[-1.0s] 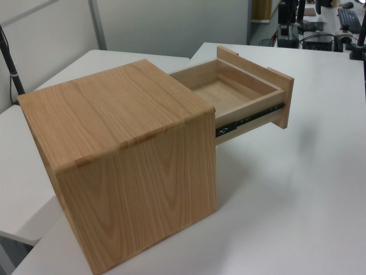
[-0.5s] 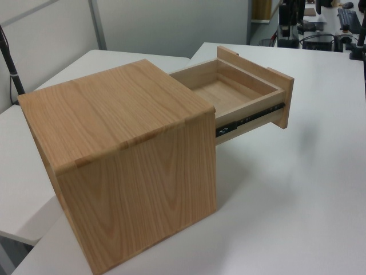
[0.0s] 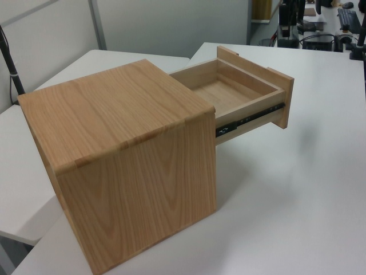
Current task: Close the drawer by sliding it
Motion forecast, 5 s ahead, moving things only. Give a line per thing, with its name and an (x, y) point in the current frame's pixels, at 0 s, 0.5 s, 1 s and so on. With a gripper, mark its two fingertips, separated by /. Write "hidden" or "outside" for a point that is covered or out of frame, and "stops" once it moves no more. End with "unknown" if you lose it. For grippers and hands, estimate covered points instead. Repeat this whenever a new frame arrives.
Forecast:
wooden drawer: (227, 93) (227, 93) (227, 93) (227, 93) (227, 93) (227, 93) (214, 98) (186, 107) (153, 118) hidden hidden
gripper: (293, 26)/(287, 38) (293, 27)/(286, 38) (292, 28)/(286, 38) (287, 38)/(288, 40) (289, 48)/(290, 49) (277, 72)/(278, 72) (256, 82)/(256, 83) (227, 96)/(227, 96) (200, 117)/(201, 117) (190, 119)/(190, 120) (189, 118)/(189, 118)

